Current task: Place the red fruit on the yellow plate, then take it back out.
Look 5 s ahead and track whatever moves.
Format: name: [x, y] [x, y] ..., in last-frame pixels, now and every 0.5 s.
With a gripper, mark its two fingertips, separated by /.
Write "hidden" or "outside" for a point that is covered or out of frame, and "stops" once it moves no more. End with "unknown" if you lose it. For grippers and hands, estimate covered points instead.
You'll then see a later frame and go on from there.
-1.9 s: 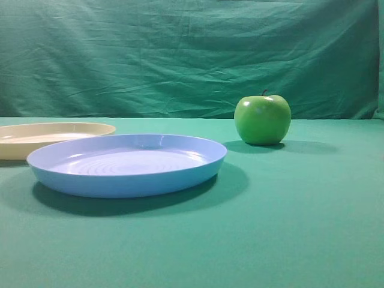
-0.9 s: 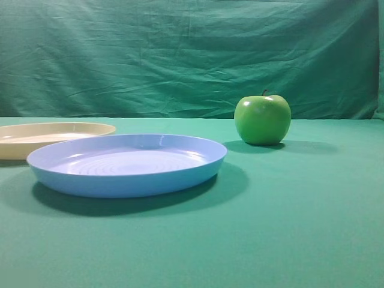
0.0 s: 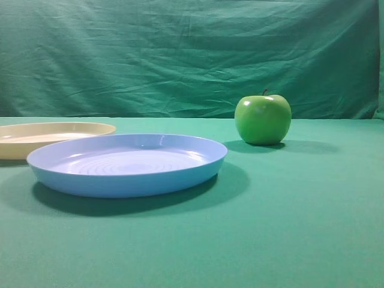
red fruit: hidden hidden hidden hidden hidden hidden hidden hidden [91, 22] [74, 75] [57, 119]
black robot gripper: outside outside outside outside outside outside outside outside [80, 34]/[113, 29] [61, 89]/[98, 82] [36, 113]/[87, 109]

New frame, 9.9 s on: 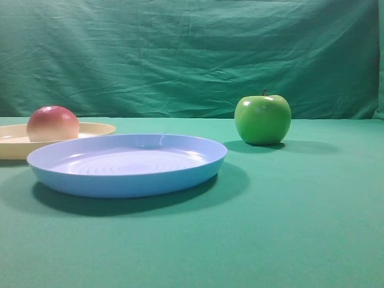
red fruit: [53, 125] [53, 125] [53, 125] [53, 125] [53, 125] [53, 125] [53, 125] [75, 91] [108, 41] [127, 13] hidden
black robot gripper: outside outside outside outside outside [56, 57]/[101, 58] [22, 109]/[85, 105] [50, 90]/[104, 84] [91, 37]/[131, 33] [114, 7]/[147, 4] outside

